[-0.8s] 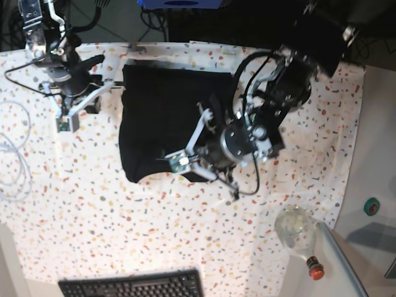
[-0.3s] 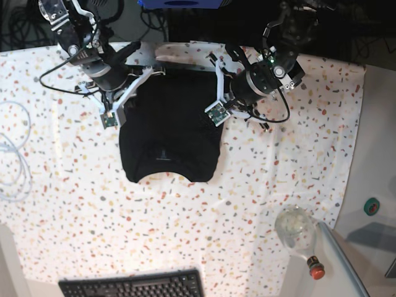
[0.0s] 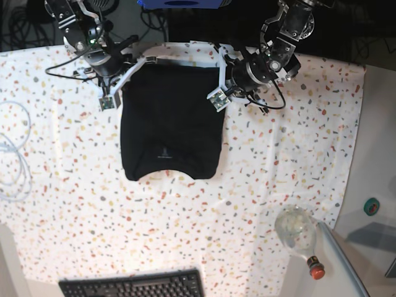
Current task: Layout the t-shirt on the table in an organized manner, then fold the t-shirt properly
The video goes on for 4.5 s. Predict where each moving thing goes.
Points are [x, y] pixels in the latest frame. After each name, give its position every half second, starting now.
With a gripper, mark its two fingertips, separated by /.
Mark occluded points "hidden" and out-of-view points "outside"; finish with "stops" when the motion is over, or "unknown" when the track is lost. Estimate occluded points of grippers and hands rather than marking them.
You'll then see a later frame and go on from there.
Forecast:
robot's left gripper: [218, 91]/[218, 91] [216, 102]/[216, 102] [235, 107]/[235, 107] [289, 78]/[289, 78] [302, 77]/[301, 77] [281, 47]/[281, 47] outside outside outside outside
robot's right gripper: [128, 92]/[128, 92] [133, 104]/[132, 104] [141, 116]/[141, 116] [136, 168]/[135, 168] [124, 171]/[124, 171] [55, 81]/[55, 81] outside outside outside outside

